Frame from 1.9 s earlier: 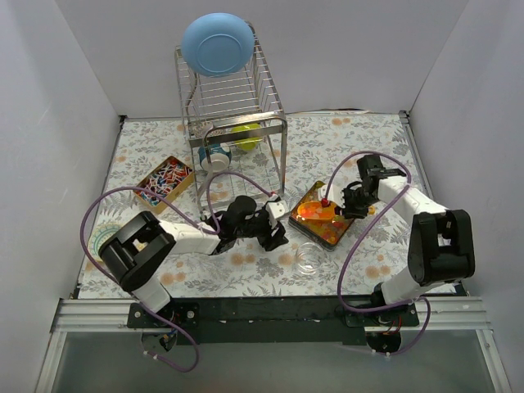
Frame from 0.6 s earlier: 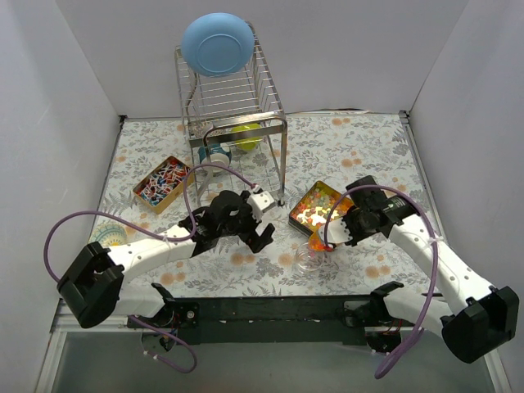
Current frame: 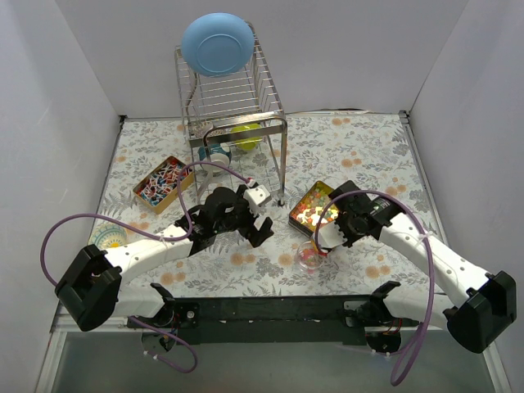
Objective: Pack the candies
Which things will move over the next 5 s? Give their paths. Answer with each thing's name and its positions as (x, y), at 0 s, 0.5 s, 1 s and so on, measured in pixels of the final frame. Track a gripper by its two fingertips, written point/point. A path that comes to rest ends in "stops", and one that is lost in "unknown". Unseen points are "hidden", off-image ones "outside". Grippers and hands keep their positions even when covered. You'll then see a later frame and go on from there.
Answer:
orange plastic scoop: (333, 236) (330, 236) (324, 229) (319, 213) (347, 204) (349, 201) (342, 207) (337, 214) (335, 221) (334, 226) (331, 226)
robot's left gripper: (257, 210)/(274, 233) (268, 208)/(282, 231) (276, 206)/(288, 225) (291, 205)/(296, 212) (280, 198)/(293, 210) (272, 222)/(285, 234) (274, 228)/(287, 239) (273, 230)/(286, 241) (273, 229)/(286, 241) (279, 227)/(290, 242) (288, 218)/(299, 234)
robot's right gripper: (363, 222)/(358, 215) (364, 218)/(359, 211) (354, 214)/(351, 206) (339, 205)/(337, 196) (365, 201)/(363, 192) (375, 177)/(370, 170) (368, 179)/(362, 174) (368, 187)/(362, 182) (365, 198)/(359, 193) (366, 213)/(362, 207) (361, 222)/(359, 215)

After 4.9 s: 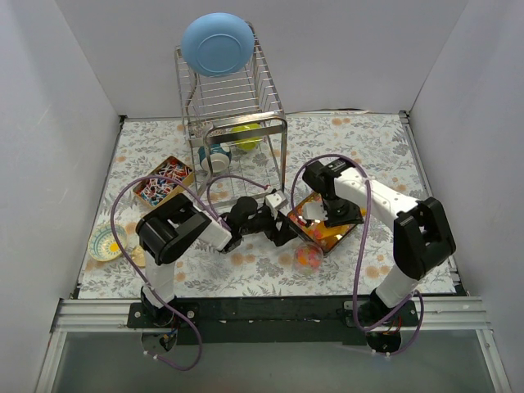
orange plastic scoop: (332, 227) (327, 222) (321, 219) (316, 222) (315, 220) (315, 220) (316, 220) (322, 222) (327, 220) (332, 225) (339, 232)
robot's left gripper: (287, 219)/(298, 234) (288, 217)/(299, 233) (287, 217)/(298, 232) (284, 218)/(295, 234) (280, 221)/(291, 238) (266, 229)/(276, 249) (260, 237)/(271, 256) (262, 235)/(272, 254) (261, 234)/(271, 253) (257, 228)/(268, 250) (247, 227)/(259, 250)
robot's right gripper: (362, 222)/(360, 215) (353, 222)/(353, 214) (342, 225)/(343, 218) (335, 232)/(336, 225) (332, 231)/(333, 224) (328, 231)/(329, 224) (332, 231)/(333, 224) (339, 234)/(341, 227) (341, 234)/(343, 227) (348, 230)/(349, 222) (370, 235)/(368, 226)

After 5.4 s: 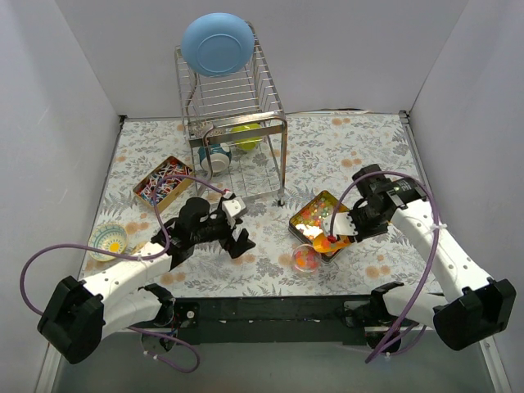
orange plastic scoop: (344, 237) (336, 239) (328, 241) (321, 239) (296, 220) (283, 207) (294, 191) (308, 185) (316, 185) (321, 185) (321, 185)
robot's left gripper: (243, 222)/(256, 244) (237, 219)/(251, 240) (236, 217)/(251, 238) (238, 218)/(252, 239) (257, 203)/(258, 204) (254, 195)/(262, 206) (201, 197)/(223, 219) (126, 156)/(157, 154) (151, 168)/(168, 170) (170, 189)/(180, 193) (172, 195)/(174, 196)
robot's right gripper: (369, 233)/(365, 225) (359, 227)/(354, 219) (356, 221)/(350, 214) (353, 214)/(347, 206) (319, 219)/(317, 210) (292, 202)/(291, 193) (313, 195)/(315, 186) (321, 190)/(323, 182) (333, 195)/(335, 187) stops

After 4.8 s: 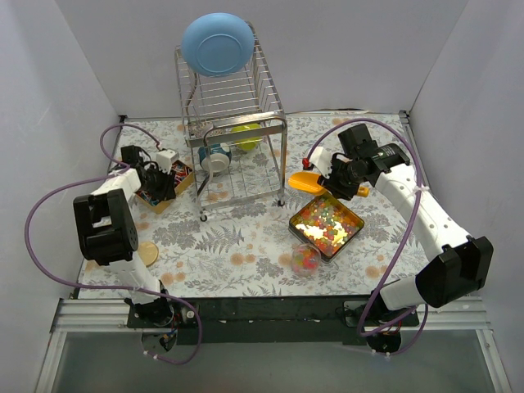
orange plastic scoop: (321, 185) (321, 184) (321, 184) (321, 184) (321, 185) (322, 186) (323, 189) (323, 191) (326, 193) (329, 197) (332, 202)
square tin of colorful candies: (326, 226) (326, 226) (326, 226) (326, 226) (326, 226) (326, 226) (326, 226) (326, 226) (327, 225) (329, 224) (338, 220)
rectangular tin of lollipops: (164, 185) (161, 189) (159, 195) (162, 197) (158, 203) (158, 216) (172, 231) (205, 240) (236, 245) (263, 245) (278, 236)
clear round jar: (306, 260) (306, 260) (306, 260) (306, 260) (306, 260) (306, 260) (306, 260) (306, 260) (310, 263) (314, 266) (315, 267)
robot's left gripper: (172, 194)/(176, 196) (169, 199)/(170, 199) (163, 208)/(164, 208) (159, 215)/(160, 216) (154, 223)/(154, 224) (144, 235)/(144, 236) (158, 251)/(158, 252) (188, 254)/(187, 255) (226, 265)/(225, 267) (259, 266)/(259, 267) (279, 251)/(279, 252)
robot's right gripper: (335, 195)/(338, 188) (335, 194)/(337, 187) (335, 194)/(337, 187) (335, 194)/(337, 187) (335, 194)/(338, 187) (335, 197)/(338, 189) (336, 200)/(339, 192) (336, 201)/(339, 193) (339, 202)/(341, 195) (344, 207)/(346, 199) (347, 212)/(349, 204)

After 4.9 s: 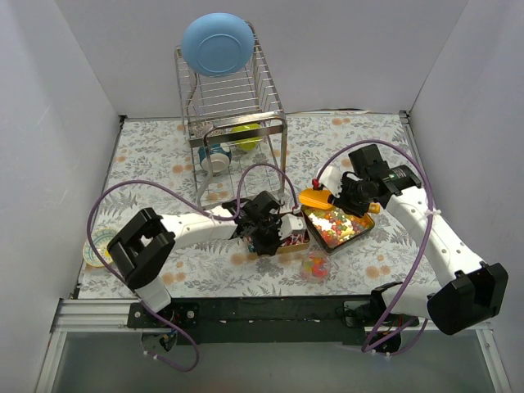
orange plastic scoop: (332, 201) (335, 203) (324, 211) (305, 220) (296, 228) (290, 231) (284, 230) (284, 227) (289, 228) (301, 228) (318, 230)
rectangular tin of lollipops: (277, 237) (282, 232) (283, 230) (283, 231) (283, 232) (282, 231) (280, 230) (279, 230) (281, 230) (285, 229) (285, 229)
robot's left gripper: (275, 254)/(275, 255) (279, 244)/(282, 256) (251, 234)/(258, 242) (236, 251)/(237, 251) (245, 247)/(246, 247) (248, 250)/(249, 250) (250, 251)/(251, 250) (250, 250)/(251, 250) (245, 250)/(246, 250) (243, 251)/(244, 250) (240, 245)/(243, 245)
robot's right gripper: (346, 211)/(349, 204) (350, 211)/(352, 203) (347, 206)/(344, 198) (335, 201)/(331, 194) (331, 205)/(327, 199) (326, 218)/(323, 211) (309, 222)/(306, 215) (302, 231)/(300, 224) (307, 226)/(305, 219) (315, 224)/(314, 216) (339, 227)/(337, 219)

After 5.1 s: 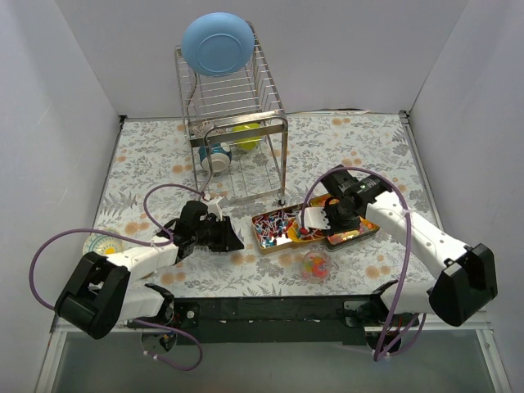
orange plastic scoop: (320, 230) (332, 238) (333, 245) (331, 250) (331, 245) (352, 204) (388, 163) (379, 163) (380, 166) (383, 167) (383, 169)
robot's left gripper: (240, 245)/(243, 245) (240, 245)/(243, 245) (239, 243)/(243, 243) (239, 241)/(243, 241) (238, 241)/(245, 241) (240, 245)/(247, 247) (244, 249)/(252, 253) (247, 243)/(255, 247) (246, 241)/(252, 247) (236, 227)/(244, 242) (170, 246)/(184, 273)
robot's right gripper: (345, 228)/(342, 221) (366, 232)/(362, 224) (370, 233)/(365, 226) (372, 231)/(367, 224) (370, 220)/(364, 214) (381, 203)/(381, 195) (395, 184)/(400, 181) (385, 181)/(390, 179) (384, 185)/(391, 182) (381, 175)/(403, 165) (356, 170)/(375, 156)

